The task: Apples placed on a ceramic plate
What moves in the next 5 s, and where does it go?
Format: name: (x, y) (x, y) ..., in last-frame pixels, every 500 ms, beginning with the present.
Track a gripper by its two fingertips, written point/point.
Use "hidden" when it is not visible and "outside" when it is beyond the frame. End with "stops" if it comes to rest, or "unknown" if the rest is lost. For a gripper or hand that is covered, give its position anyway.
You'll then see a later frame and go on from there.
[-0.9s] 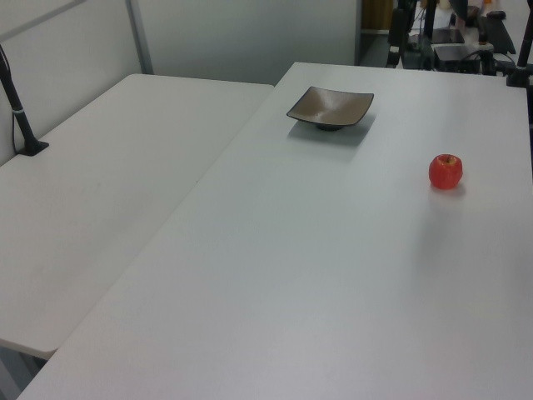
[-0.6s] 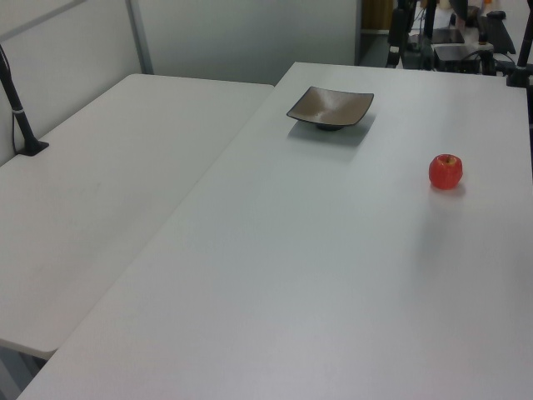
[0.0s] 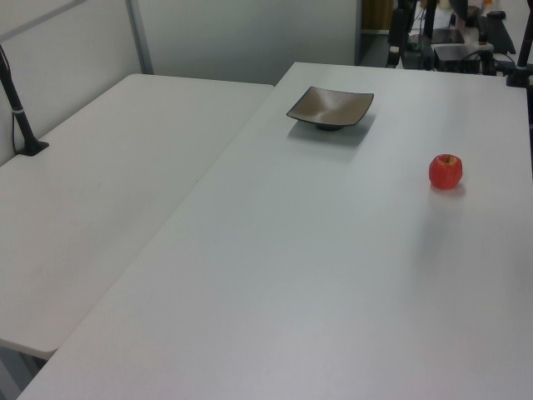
red apple: (446, 172) (446, 172) (446, 172) (446, 172) (446, 172) (446, 172) (446, 172) (446, 172) (446, 172) (445, 168) (441, 141)
gripper: (400, 53)/(393, 65) (400, 56)/(393, 68) (417, 65)/(418, 77) (447, 86)/(452, 102) (448, 109)/(451, 129) (444, 131)/(448, 153) (442, 147)/(445, 168) (444, 158)/(447, 179) (445, 164)/(448, 185) (445, 168)/(447, 184) (442, 142)/(443, 158)

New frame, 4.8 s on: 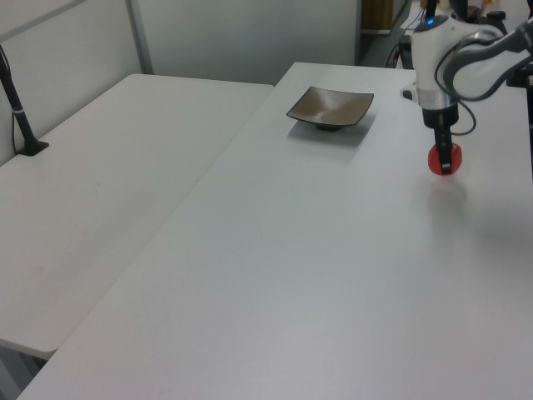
red apple: (445, 158) (434, 100) (420, 73) (395, 58) (357, 64) (338, 86) (333, 101) (331, 104) (327, 107) stops
gripper: (444, 156)/(446, 172) (435, 103)/(434, 116) (427, 61)/(425, 72) (399, 57)/(396, 67) (354, 63)/(352, 76) (337, 86)/(333, 100) (332, 100)/(328, 115) (335, 98)/(329, 115) (334, 92)/(327, 111) (341, 57)/(333, 75) (390, 17)/(378, 29)

